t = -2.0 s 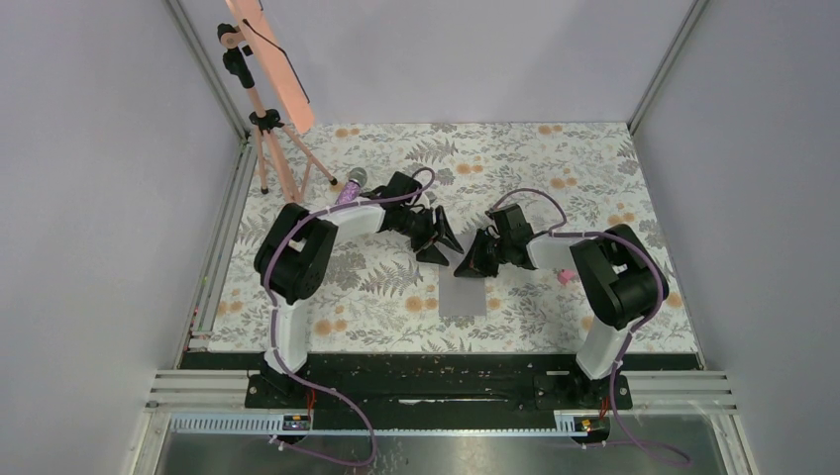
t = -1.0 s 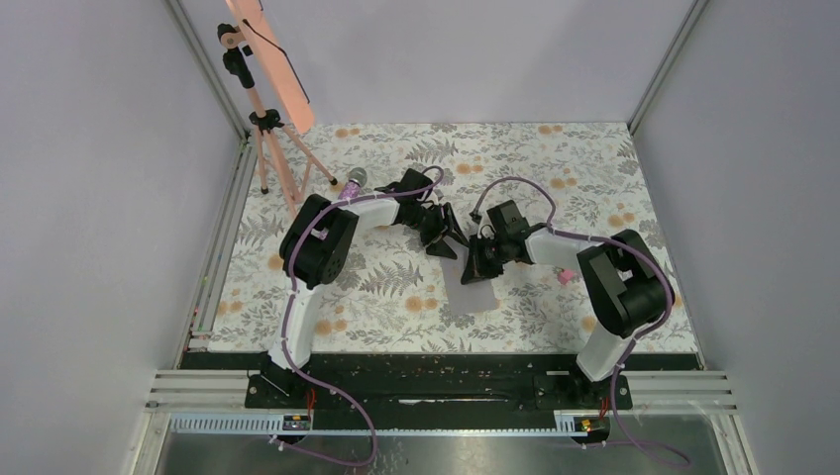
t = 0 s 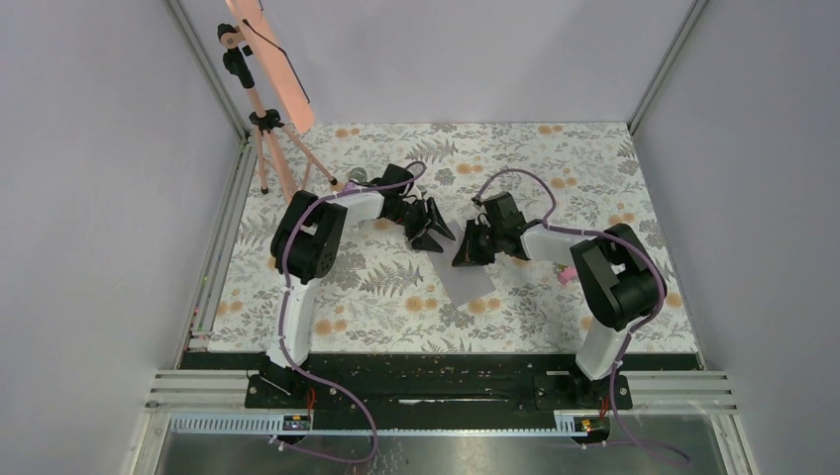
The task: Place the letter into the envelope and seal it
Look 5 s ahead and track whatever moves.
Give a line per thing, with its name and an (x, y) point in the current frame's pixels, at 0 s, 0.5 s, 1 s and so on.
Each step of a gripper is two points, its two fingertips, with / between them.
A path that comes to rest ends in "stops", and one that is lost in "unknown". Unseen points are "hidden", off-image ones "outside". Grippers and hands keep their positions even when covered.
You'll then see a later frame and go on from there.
robot's left gripper: (442, 250)/(453, 239) (441, 249)/(452, 238) (441, 249)/(452, 238) (441, 249)/(452, 238) (441, 249)/(451, 238) (441, 249)/(451, 237) (441, 249)/(451, 237) (441, 249)/(451, 237) (437, 239)/(450, 229) (456, 261)/(472, 255) (454, 269)/(469, 265)
robot's right gripper: (454, 263)/(454, 263) (452, 260)/(452, 260) (461, 261)/(461, 261) (458, 271)/(458, 271) (449, 262)/(449, 262) (454, 274)/(454, 274) (447, 260)/(447, 260) (457, 272)/(457, 272) (473, 235)/(473, 235) (514, 233)/(514, 233) (517, 234)/(525, 236)

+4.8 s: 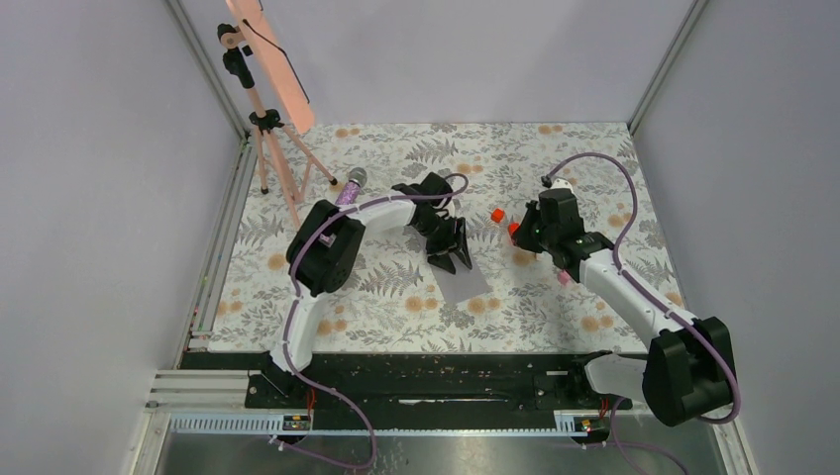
green and white glue stick: hidden (539, 247) (539, 247) (537, 247) (530, 264) (524, 281) (516, 281) (512, 280) (508, 279) (491, 252) (465, 201)
robot's left gripper: (455, 272)/(471, 267) (453, 245)/(469, 242) (444, 250)/(460, 247) (443, 250)/(460, 247) (443, 252)/(459, 249) (444, 252)/(460, 249) (445, 252)/(461, 249) (446, 252)/(461, 249) (446, 252)/(462, 248) (446, 249)/(461, 245) (450, 213)/(458, 210)
robot's right gripper: (515, 235)/(515, 235) (531, 239)/(545, 243) (535, 240)/(549, 243) (528, 247)/(540, 250) (526, 254)/(530, 256) (516, 284)/(528, 287) (511, 275)/(526, 277) (506, 276)/(520, 279) (508, 277)/(513, 278) (489, 251)/(494, 253) (460, 192)/(462, 192)

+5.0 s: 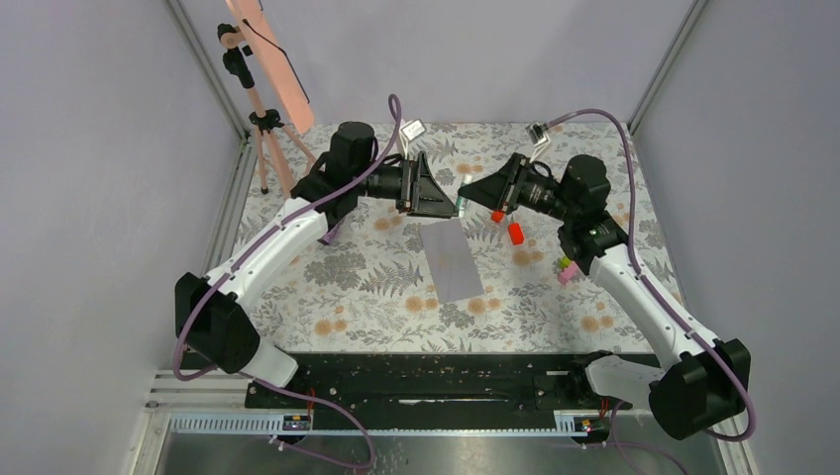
green and white glue stick: (463, 197) (452, 175) (456, 177) (453, 177) (452, 176) (449, 182) (453, 191) hidden hidden hidden (443, 184)
robot's left gripper: (451, 213)/(458, 210) (458, 208)/(454, 205) (457, 200)/(448, 197) (455, 199)/(449, 196) (455, 196)/(452, 195) (462, 193)/(451, 186) (449, 195)/(458, 192) (449, 211)/(467, 217) (453, 220)/(469, 226) (456, 218)/(462, 220) (448, 204)/(450, 204)
robot's right gripper: (459, 189)/(462, 189) (450, 167)/(448, 168) (455, 171)/(451, 171) (449, 172)/(446, 172) (449, 170)/(446, 170) (447, 175)/(444, 175) (448, 185)/(449, 186) (456, 196)/(461, 197) (456, 197)/(461, 198) (454, 195)/(459, 197) (436, 180)/(437, 180)

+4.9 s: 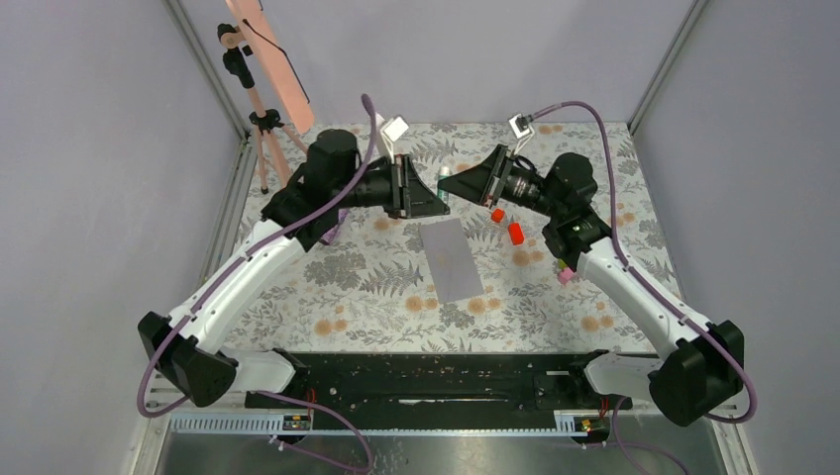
green and white glue stick: (444, 186) (442, 169) (441, 168) (440, 167) (443, 170) (445, 173) hidden hidden hidden hidden hidden
robot's left gripper: (447, 208)/(450, 208) (455, 190)/(453, 191) (450, 191)/(447, 191) (448, 191)/(446, 190) (452, 196)/(450, 195) (454, 199)/(452, 198) (446, 197)/(465, 206) (457, 210)/(478, 222) (463, 217)/(479, 225) (464, 217)/(479, 224) (454, 214)/(473, 220)
robot's right gripper: (437, 184)/(439, 184) (440, 167)/(436, 167) (441, 170)/(434, 169) (441, 178)/(432, 172) (437, 176)/(430, 170) (432, 176)/(431, 175) (449, 188)/(453, 188) (457, 198)/(462, 199) stops

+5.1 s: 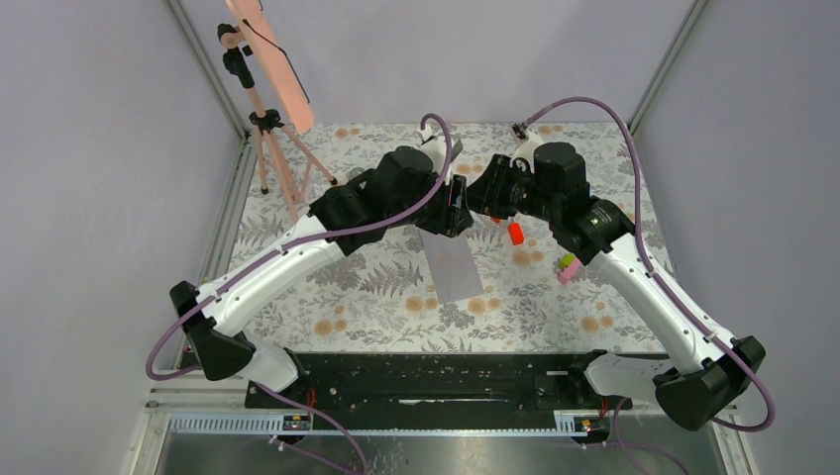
green and white glue stick: hidden hidden (454, 180) (449, 167) (447, 171) (449, 185) (458, 198) (461, 198) (462, 193) (463, 189) (466, 186)
robot's left gripper: (453, 214)/(472, 220) (461, 213)/(465, 214) (457, 202)/(460, 202) (461, 191)/(459, 191) (460, 195)/(456, 195) (452, 194)/(462, 196) (439, 205)/(458, 213) (446, 206)/(463, 213) (456, 210)/(473, 214) (452, 210)/(468, 213) (434, 203)/(450, 204)
robot's right gripper: (455, 197)/(461, 199) (453, 192)/(459, 193) (442, 180)/(446, 180) (438, 167)/(440, 166) (437, 170)/(438, 169) (441, 183)/(445, 183) (452, 194)/(458, 195) (455, 190)/(461, 192) stops

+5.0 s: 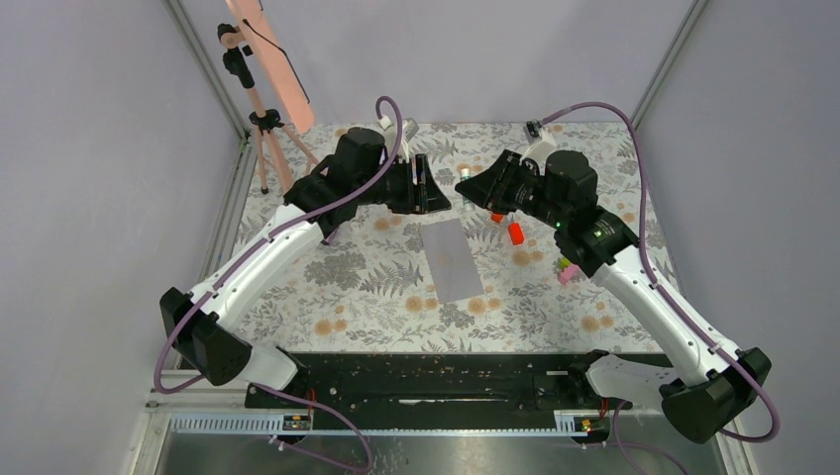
green and white glue stick: (466, 186) (466, 186) (465, 184) (466, 182) (463, 184) (459, 188) (460, 189) (462, 199) (460, 198) (465, 179) (472, 163)
robot's left gripper: (434, 204)/(450, 204) (451, 212)/(464, 210) (464, 203)/(474, 201) (471, 202)/(473, 202) (466, 203)/(470, 203) (461, 209)/(464, 209) (459, 210)/(462, 210) (453, 209)/(462, 214) (450, 217)/(459, 225) (448, 204)/(458, 212) (465, 180)/(482, 188)
robot's right gripper: (458, 185)/(462, 186) (456, 184)/(461, 185) (456, 181)/(461, 182) (456, 180)/(461, 181) (450, 181)/(461, 183) (447, 186)/(456, 189) (449, 187)/(452, 188) (451, 198)/(453, 195) (450, 204)/(451, 200) (456, 157)/(460, 156) (464, 157)/(468, 157)

